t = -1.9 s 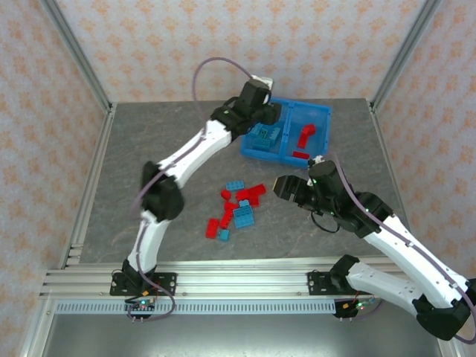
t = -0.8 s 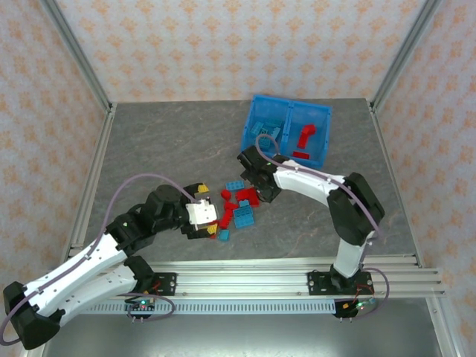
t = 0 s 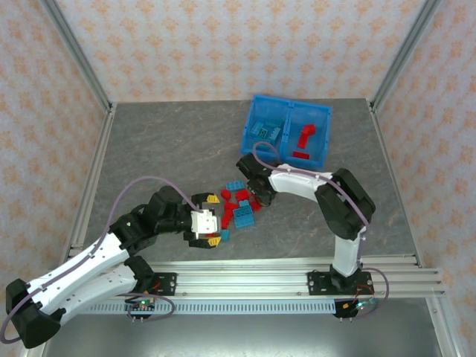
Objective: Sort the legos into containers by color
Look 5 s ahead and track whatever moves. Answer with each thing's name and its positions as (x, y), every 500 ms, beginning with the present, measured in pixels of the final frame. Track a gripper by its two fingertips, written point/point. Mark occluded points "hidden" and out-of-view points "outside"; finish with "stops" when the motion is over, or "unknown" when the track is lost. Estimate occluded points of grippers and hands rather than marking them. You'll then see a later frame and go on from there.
small red brick: (256, 205) (256, 205) (256, 205) (256, 205) (256, 205) hidden hidden hidden hidden hidden (295, 147)
robot's left gripper: (219, 204)/(220, 236) (222, 205)/(222, 237) (216, 198)/(219, 230) (214, 196)/(218, 228) (214, 198)/(218, 230) (221, 207)/(220, 240) (221, 209)/(219, 242) (221, 209)/(219, 241) (219, 207)/(218, 239) (214, 198)/(219, 230) (214, 195)/(221, 226)
robot's right gripper: (258, 188)/(263, 193) (293, 145)/(299, 150) (308, 120)/(315, 124) (298, 121)/(308, 127) (279, 138)/(293, 143) (257, 210)/(277, 208) (251, 205)/(267, 204) (258, 202)/(268, 203) (270, 182)/(277, 183) (307, 120)/(313, 123) (296, 137)/(305, 142)

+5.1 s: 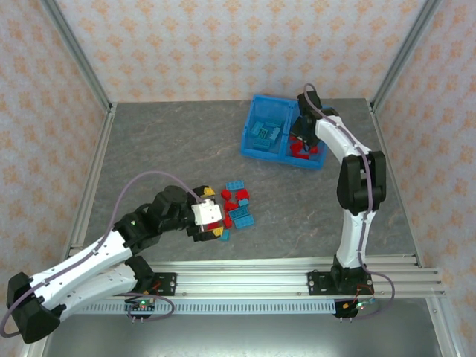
small blue brick: (224, 235) (224, 235) hidden hidden hidden hidden hidden hidden (256, 141) stops
robot's left gripper: (215, 195)/(222, 226) (215, 180)/(235, 204) (212, 222)/(232, 225) (220, 234)/(234, 238) (224, 233)/(234, 236) (233, 216)/(243, 218) (267, 151)/(277, 153) (262, 126)/(275, 128) (249, 116)/(271, 120) (213, 178)/(223, 214) (214, 207)/(214, 238)
robot's right gripper: (297, 134)/(307, 140) (286, 144)/(302, 150) (272, 205)/(295, 207) (273, 204)/(296, 208) (274, 203)/(298, 207) (281, 196)/(305, 201) (309, 181)/(332, 191) (313, 182)/(336, 193) (303, 181)/(326, 191) (250, 194)/(272, 197) (236, 201)/(254, 201)

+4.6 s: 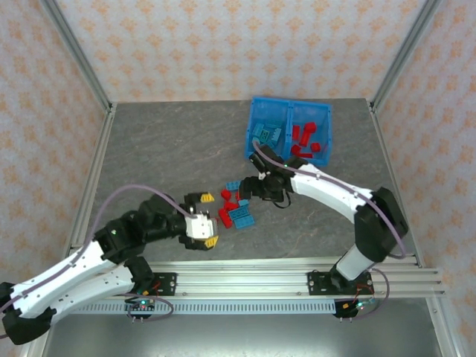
small blue brick: (243, 202) hidden hidden hidden hidden hidden (262, 141) stops
small red brick: (242, 195) hidden hidden (244, 194) (245, 193) (245, 193) (245, 193) (245, 193) (254, 194) hidden hidden
robot's left gripper: (214, 200)/(217, 233) (214, 207)/(215, 238) (216, 206)/(217, 237) (217, 206)/(218, 237) (216, 205)/(218, 236) (215, 204)/(218, 234) (215, 203)/(217, 233) (216, 208)/(215, 239) stops
robot's right gripper: (245, 195)/(266, 197) (236, 202)/(252, 202) (244, 204)/(255, 205) (250, 198)/(257, 198) (259, 133)/(267, 134) (265, 125)/(273, 127) (266, 129)/(281, 131) (240, 188)/(258, 180) (236, 194)/(252, 187) (241, 197)/(261, 190) (253, 194)/(260, 193)

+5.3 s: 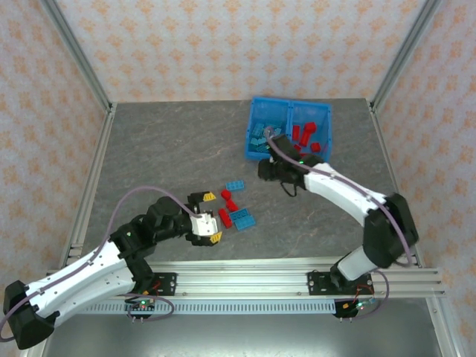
small red brick: (225, 194) (225, 194) (225, 194) (225, 194) (225, 194) hidden hidden hidden hidden hidden (308, 150)
robot's left gripper: (216, 199)/(221, 230) (225, 188)/(235, 219) (220, 186)/(231, 216) (208, 173)/(227, 198) (210, 181)/(231, 183) (216, 195)/(231, 193) (221, 196)/(227, 195) (271, 144)/(277, 144) (302, 135)/(308, 137) (303, 130)/(315, 133) (267, 140)/(285, 160)
robot's right gripper: (263, 170)/(271, 170) (306, 124)/(313, 127) (303, 121)/(314, 127) (304, 142)/(322, 152) (287, 189)/(305, 195) (274, 207)/(292, 213) (274, 206)/(293, 212) (301, 187)/(319, 196) (320, 191)/(339, 202) (321, 191)/(340, 203) (309, 192)/(331, 201)

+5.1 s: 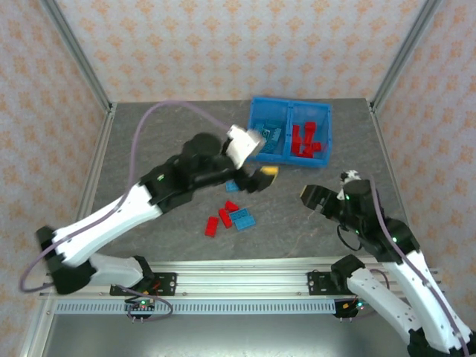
long blue brick: (235, 185) (235, 185) (235, 185) (235, 186) hidden hidden (268, 124) stops
long red brick: (211, 227) (211, 227) (211, 227) (211, 227) (211, 227) (211, 227) (211, 227) (211, 227) (211, 227) (227, 207) (247, 181)
robot's left gripper: (259, 146)/(277, 169) (197, 200)/(209, 232) (193, 206)/(203, 237) (197, 211)/(204, 243) (199, 215)/(203, 247) (201, 214)/(206, 245) (201, 214)/(206, 245) (196, 198)/(210, 225) (195, 205)/(220, 214) (203, 227)/(217, 230) (213, 223)/(220, 225)
robot's right gripper: (306, 191)/(328, 200) (251, 181)/(274, 186) (227, 185)/(250, 183) (229, 185)/(243, 183) (246, 155)/(261, 156) (263, 112)/(276, 114) (259, 108)/(277, 112) (267, 127)/(290, 131) (272, 203)/(293, 204) (273, 206)/(295, 209) (275, 204)/(297, 209)

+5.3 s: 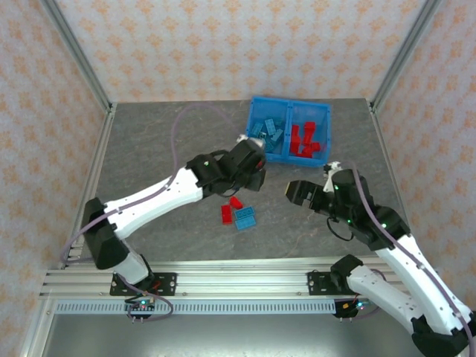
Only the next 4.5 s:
long red brick: (259, 166) hidden hidden (303, 148) stops
robot's left gripper: (251, 173)/(259, 175) (305, 144)/(312, 147) (298, 134)/(312, 139) (278, 123)/(295, 129) (208, 173)/(227, 193) (204, 214)/(210, 245) (203, 216)/(207, 248) stops
robot's right gripper: (289, 188)/(312, 195) (315, 186)/(338, 196) (312, 185)/(337, 195) (310, 184)/(335, 194) (279, 192)/(304, 199) (239, 204)/(260, 199) (233, 206)/(245, 203) (231, 206)/(246, 202) (226, 200)/(242, 193) (229, 199)/(240, 194)

